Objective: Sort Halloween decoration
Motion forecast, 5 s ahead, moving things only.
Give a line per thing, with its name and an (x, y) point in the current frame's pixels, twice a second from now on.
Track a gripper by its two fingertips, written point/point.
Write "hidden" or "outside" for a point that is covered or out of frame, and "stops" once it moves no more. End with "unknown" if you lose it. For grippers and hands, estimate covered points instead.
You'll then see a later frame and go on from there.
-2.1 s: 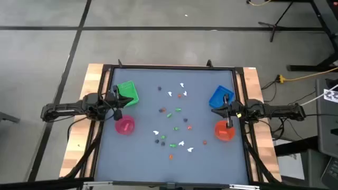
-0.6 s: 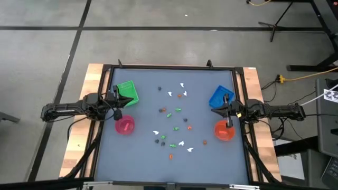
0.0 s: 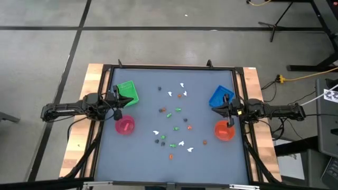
robot's right gripper: (212, 110)/(212, 110) (216, 106)/(215, 101) (217, 106)/(216, 99) (211, 97)/(213, 90) (197, 82)/(202, 78) (186, 78)/(192, 74) (182, 81)/(186, 78) (180, 85)/(185, 82) (180, 85)/(185, 82) stops

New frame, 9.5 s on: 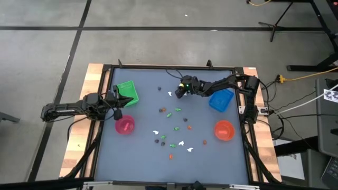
robot's left gripper: (133, 99)/(133, 99) (134, 99)/(134, 99) (133, 99)/(133, 99) (134, 99)/(134, 99) (134, 99)/(134, 99) (134, 99)/(134, 99) (134, 99)/(134, 99) (134, 99)/(134, 99) (133, 98)/(133, 100) (133, 94)/(133, 99) (139, 94)/(140, 99)
robot's right gripper: (178, 88)/(181, 85) (179, 87)/(180, 86) (179, 87)/(180, 86) (181, 88)/(182, 87) (187, 91)/(188, 90) (207, 99)/(208, 97) (218, 100)/(220, 98) stops

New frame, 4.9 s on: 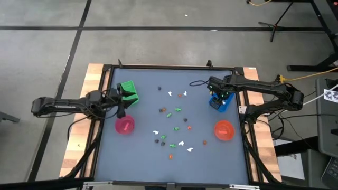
small orange pumpkin: (164, 109) (164, 109) (164, 109) (164, 109) (164, 109) (164, 109) (164, 109) (164, 109) (171, 105) stops
robot's left gripper: (137, 94)/(138, 99) (149, 92)/(150, 98) (164, 98)/(165, 103) (164, 106)/(165, 111) (163, 108)/(163, 113) (161, 109)/(161, 114) (161, 109)/(161, 114) (161, 110)/(161, 113) (162, 110)/(162, 112) (163, 106)/(163, 111) (164, 104)/(165, 110)

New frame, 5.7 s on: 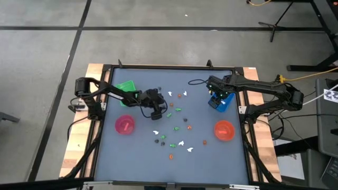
robot's left gripper: (166, 103)/(167, 109) (165, 104)/(166, 110) (164, 106)/(165, 110) (164, 106)/(165, 109) (164, 106)/(165, 108) (165, 106)/(165, 108) (166, 103)/(166, 105) (159, 94)/(159, 96) (137, 93)/(138, 95) (132, 92)/(133, 94) (130, 90)/(132, 94)

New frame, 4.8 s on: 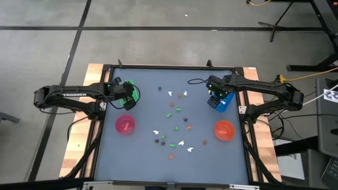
robot's right gripper: (213, 101)/(218, 95) (213, 100)/(218, 95) (198, 85)/(203, 81) (188, 87)/(193, 83) (182, 93)/(188, 89) (182, 96)/(188, 91) (183, 96)/(188, 92) (184, 96)/(187, 93) (184, 95)/(186, 94) stops

